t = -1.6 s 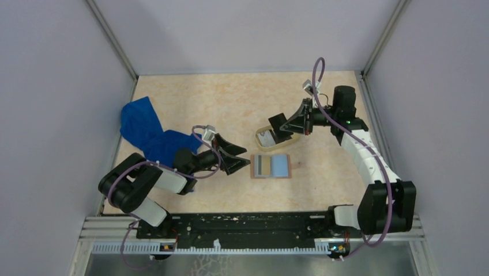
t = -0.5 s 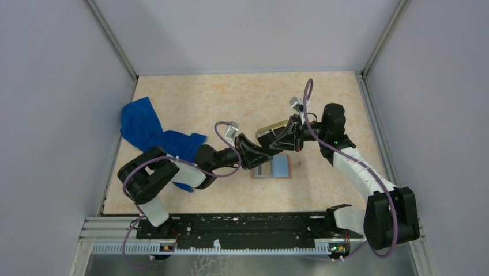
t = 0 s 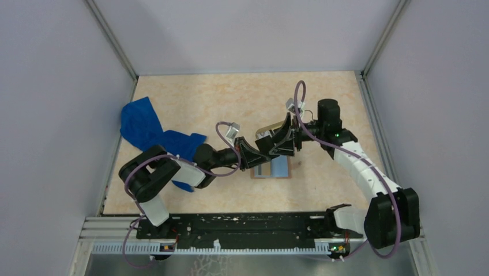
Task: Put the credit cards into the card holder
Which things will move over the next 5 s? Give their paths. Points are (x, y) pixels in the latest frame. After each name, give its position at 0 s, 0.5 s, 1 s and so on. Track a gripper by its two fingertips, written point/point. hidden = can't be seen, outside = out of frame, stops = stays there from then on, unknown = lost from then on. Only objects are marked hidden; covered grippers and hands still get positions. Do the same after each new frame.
black credit card: (266, 145) (262, 156) (259, 165) (259, 165) (266, 164) (278, 162) (279, 163) (279, 165) (279, 166) (277, 169) (276, 172)
robot's left gripper: (270, 157)/(270, 157) (259, 169)/(259, 169) (255, 175)/(255, 175) (255, 175)/(255, 175) (245, 172)/(248, 179) (238, 168)/(246, 171) (249, 163)/(260, 165) (250, 166)/(259, 167) (253, 164)/(256, 164) stops
robot's right gripper: (268, 151)/(268, 142) (268, 159)/(268, 150) (265, 164)/(264, 159) (261, 165)/(261, 165) (272, 156)/(272, 156) (284, 159)/(284, 159) (284, 160)/(284, 160) (283, 162)/(283, 162) (283, 162)/(283, 162) (282, 165)/(282, 165) (280, 169)/(280, 169)

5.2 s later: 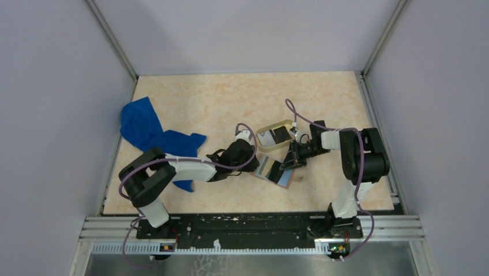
robot's left gripper: (256, 164)/(259, 164) (255, 164)/(259, 164) (255, 164)/(259, 164) (256, 164)/(260, 164) (257, 164)/(260, 164) (259, 164)/(262, 165) (255, 164)/(261, 166) (288, 178)/(288, 179) (285, 179)/(285, 179) (281, 175)/(285, 177) (274, 171)/(283, 175)

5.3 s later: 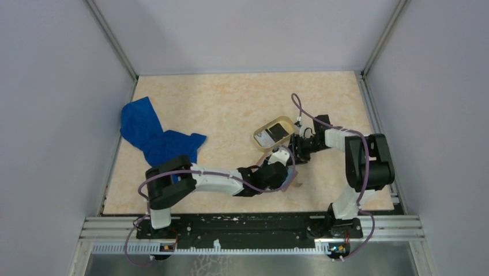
robot's left gripper: (273, 174)/(281, 178) (261, 167)/(270, 173) (249, 165)/(253, 166) (257, 171)/(259, 171) (261, 177)/(262, 177) (252, 171)/(259, 173) (242, 151)/(256, 154) (246, 149)/(257, 151) (249, 151)/(258, 153) stops
robot's right gripper: (281, 162)/(286, 164) (286, 151)/(289, 149) (276, 188)/(276, 188) (277, 199)/(276, 198) (286, 183)/(286, 182) (275, 155)/(280, 133) (262, 129)/(268, 123) (264, 135)/(272, 131) (265, 137)/(273, 133) (263, 138)/(271, 135) (260, 138)/(266, 137)

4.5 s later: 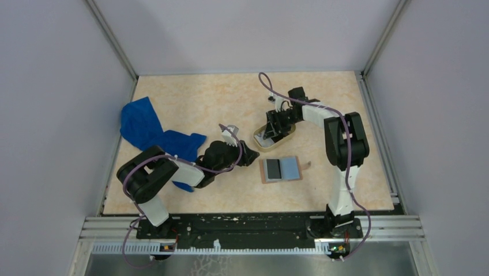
robot's left gripper: (251, 151)/(258, 152) (252, 151)/(258, 152) (252, 151)/(257, 152) (253, 151)/(257, 152) (252, 152)/(256, 153) (250, 152)/(254, 154) (245, 159)/(249, 160) stops
robot's right gripper: (263, 138)/(270, 136) (260, 138)/(266, 137) (258, 138)/(261, 138) (258, 141)/(260, 142) (256, 146)/(258, 146) (259, 143)/(261, 143) (261, 141)/(263, 141) (255, 148)/(257, 148) (256, 146)/(257, 146) (259, 144)/(261, 144) (261, 142)/(262, 142)

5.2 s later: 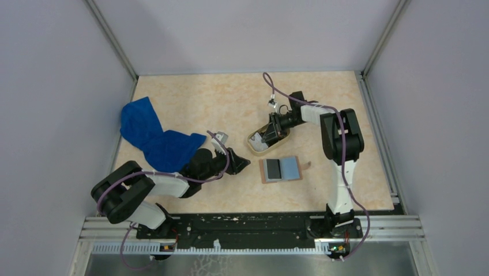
black credit card with chip: (270, 136) (268, 135) (268, 134) (267, 133) (267, 129) (264, 128) (255, 134) (250, 140) (249, 144) (248, 147) (247, 154)
robot's left gripper: (245, 159)/(249, 160) (245, 159)/(249, 160) (245, 159)/(249, 160) (245, 159)/(249, 160) (245, 159)/(249, 161) (235, 147)/(243, 151) (244, 147)/(247, 148) (248, 143)/(248, 144) (247, 146)/(247, 146) (242, 146)/(242, 147) (242, 147)/(242, 147)
robot's right gripper: (262, 141)/(263, 141) (263, 140)/(264, 140) (264, 140)/(264, 140) (265, 140)/(265, 140) (273, 129)/(273, 129) (271, 127)/(271, 127) (262, 131)/(262, 131) (255, 140)/(255, 140) (250, 149)/(250, 147) (248, 154)/(248, 154) (248, 156)/(248, 156)

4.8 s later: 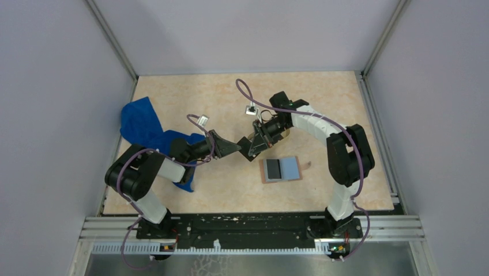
black credit card with chip: (248, 149) (246, 160) (245, 172) (244, 181) (248, 179) (258, 173) (268, 168) (274, 164) (274, 166) stops
beige oval tray of cards: (268, 138) (268, 137) (268, 137) (267, 135) (263, 126) (262, 125) stops
robot's left gripper: (241, 146)/(241, 146) (242, 148)/(242, 148) (237, 173)/(237, 173) (239, 179)/(239, 179) (243, 176)/(243, 176) (256, 157)/(256, 157) (271, 159)/(271, 159) (270, 163)/(270, 163) stops
robot's right gripper: (248, 155)/(248, 155) (248, 157)/(248, 156) (275, 145)/(275, 141) (275, 154)/(275, 154) (258, 134)/(258, 134) (289, 141)/(292, 135) (300, 159)/(304, 153) (300, 163)/(304, 158) stops

